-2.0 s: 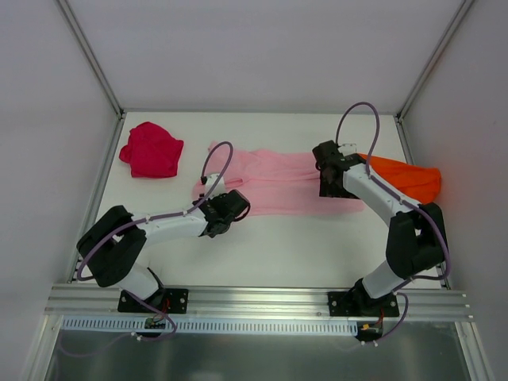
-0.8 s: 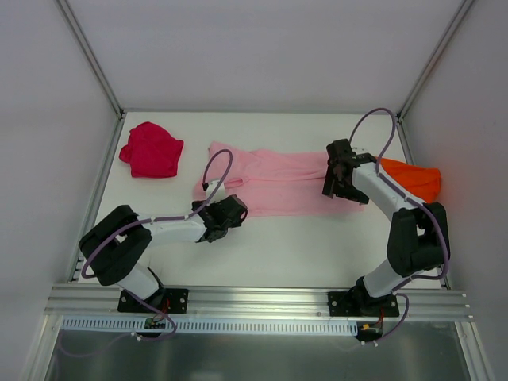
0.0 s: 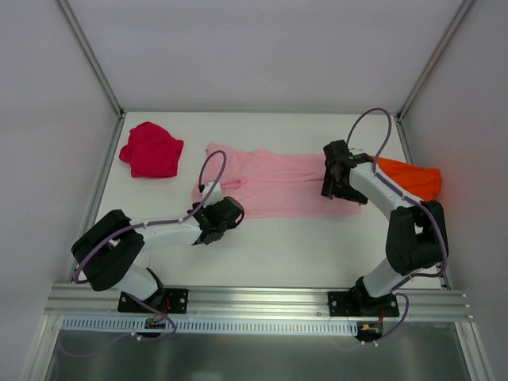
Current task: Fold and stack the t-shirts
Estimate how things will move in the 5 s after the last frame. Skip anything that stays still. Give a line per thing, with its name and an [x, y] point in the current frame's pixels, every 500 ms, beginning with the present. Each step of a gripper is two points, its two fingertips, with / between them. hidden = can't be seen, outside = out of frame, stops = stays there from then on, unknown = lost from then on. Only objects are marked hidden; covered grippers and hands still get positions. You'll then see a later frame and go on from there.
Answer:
robot's left gripper: [209, 221]/[227, 218] [205, 223]/[223, 219] [205, 224]/[223, 220] [206, 223]/[224, 219] [211, 222]/[225, 219] [209, 223]/[221, 220] [210, 222]/[220, 220] [215, 221]/[216, 221] stops
robot's right gripper: [333, 197]/[360, 202] [332, 198]/[358, 202] [330, 200]/[356, 204] [330, 200]/[356, 204] [330, 200]/[356, 203] [339, 202]/[363, 211] [346, 203]/[370, 212] [341, 203]/[364, 214] [336, 204]/[353, 213] [345, 208]/[364, 218] [345, 212]/[365, 220]

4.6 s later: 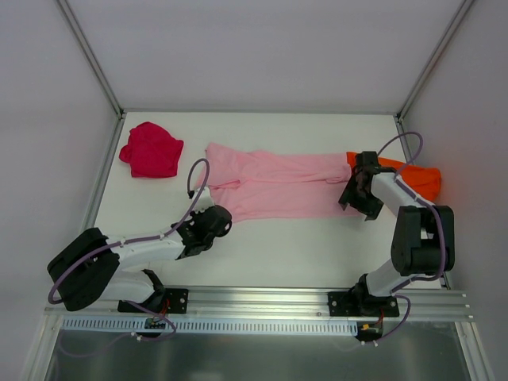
pink t-shirt: [275, 185] [275, 186] [274, 186] [273, 182] [272, 176] [274, 170] [279, 167] stops
robot's left gripper: [215, 219]/[216, 219] [214, 221]/[215, 221] [212, 220]/[213, 220] [210, 218]/[211, 217] [217, 187]/[217, 187] [220, 168]/[220, 168] [218, 152]/[219, 151] [218, 144]/[219, 144] [203, 148]/[227, 141] [197, 164]/[222, 156] [198, 175]/[222, 167]
robot's right gripper: [346, 208]/[366, 218] [345, 212]/[364, 220] [348, 215]/[348, 215] [338, 206]/[338, 206] [350, 181]/[350, 181] [355, 160]/[355, 160] [361, 153]/[361, 153] [355, 148]/[355, 148] [346, 148]/[370, 149] [342, 153]/[367, 153] [332, 161]/[359, 160]

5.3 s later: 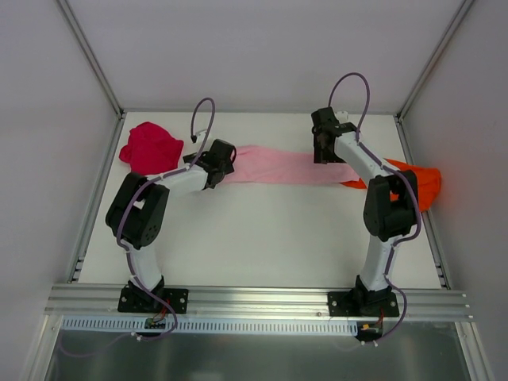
pink t-shirt: [279, 167] [279, 167] [279, 167] [279, 167] [278, 167] [276, 167] [275, 168] [272, 169] [269, 170] [267, 172] [269, 180]
robot's left gripper: [197, 175]/[221, 166] [191, 180]/[214, 170] [196, 178]/[218, 168] [205, 152]/[230, 143] [222, 164]/[246, 160] [219, 170]/[243, 165] [212, 169]/[236, 165] [208, 171]/[232, 167] [208, 170]/[232, 165] [208, 169]/[231, 164] [214, 164]/[237, 158]
robot's right gripper: [328, 162]/[354, 161] [326, 160]/[352, 160] [325, 161]/[351, 160] [316, 164]/[341, 163] [313, 165]/[338, 163] [311, 173]/[336, 172] [315, 166]/[340, 166] [319, 167]/[344, 165] [314, 178]/[339, 174] [313, 186]/[338, 183] [306, 200]/[332, 196]

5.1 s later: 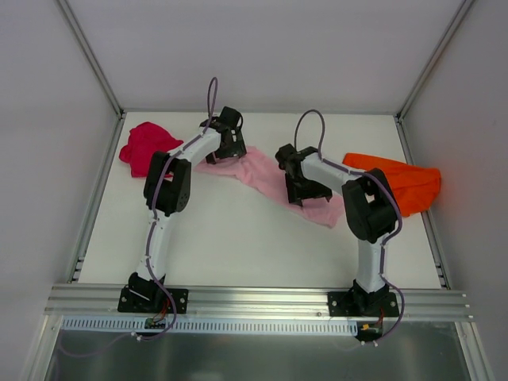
pink t-shirt: [270, 183] [267, 200] [257, 213] [254, 218] stops
robot's left gripper: [217, 163]/[240, 157] [228, 159]/[251, 152] [232, 157]/[255, 152] [233, 157]/[255, 153] [227, 159]/[250, 157] [213, 145]/[239, 142] [197, 168]/[224, 163] [202, 188]/[228, 183] [212, 197]/[237, 194] [216, 196]/[241, 194] [218, 197]/[243, 195]
robot's right gripper: [302, 204]/[328, 200] [279, 227]/[304, 219] [261, 248]/[285, 236] [261, 251]/[284, 237] [268, 216]/[295, 208] [273, 216]/[298, 207] [263, 171]/[289, 165] [269, 164]/[293, 161] [267, 179]/[289, 173] [261, 176]/[282, 169] [255, 176]/[274, 168]

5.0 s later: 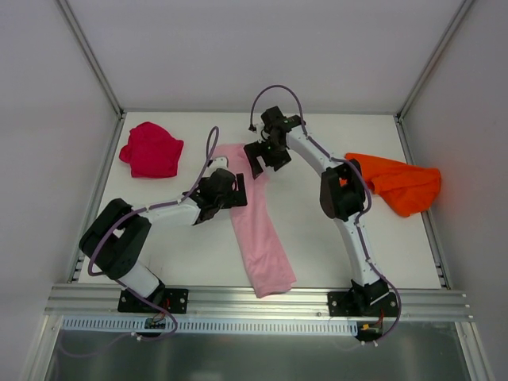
pink t-shirt: [253, 217] [258, 212] [262, 206] [263, 206] [261, 206] [255, 206] [242, 204] [238, 205] stops
robot's left gripper: [219, 198]/[244, 196] [218, 205]/[244, 203] [214, 208]/[240, 206] [222, 214]/[247, 214] [242, 203]/[268, 206] [233, 206]/[259, 207] [216, 208]/[242, 207] [222, 200]/[251, 201] [214, 231]/[245, 230] [194, 256]/[223, 251] [195, 255]/[224, 250]
robot's right gripper: [255, 178]/[275, 170] [262, 177]/[283, 167] [277, 167]/[297, 155] [282, 153]/[304, 142] [275, 151]/[298, 141] [285, 138]/[311, 128] [288, 141]/[315, 132] [281, 149]/[306, 139] [267, 170]/[289, 161] stops

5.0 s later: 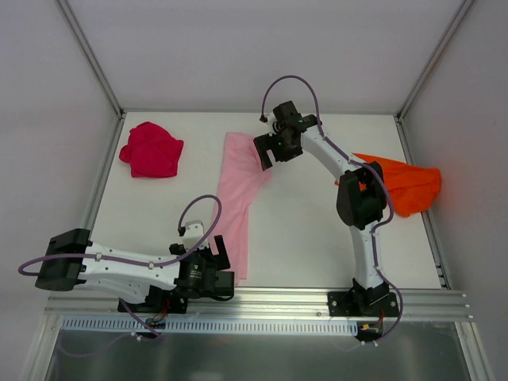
robot's left gripper: [193, 255]/[222, 250] [201, 257]/[229, 254] [203, 257]/[231, 255] [206, 256]/[234, 255] [207, 259]/[235, 257] [201, 261]/[230, 257] [205, 265]/[233, 261] [209, 264]/[237, 262] [217, 263]/[228, 262] [220, 262]/[221, 261] [228, 244]/[230, 244]
robot's right gripper: [264, 169]/[285, 160] [256, 167]/[276, 158] [250, 198]/[269, 186] [247, 207]/[266, 193] [246, 211]/[265, 196] [244, 208]/[263, 193] [242, 209]/[260, 193] [245, 214]/[264, 198] [241, 218]/[260, 204] stops

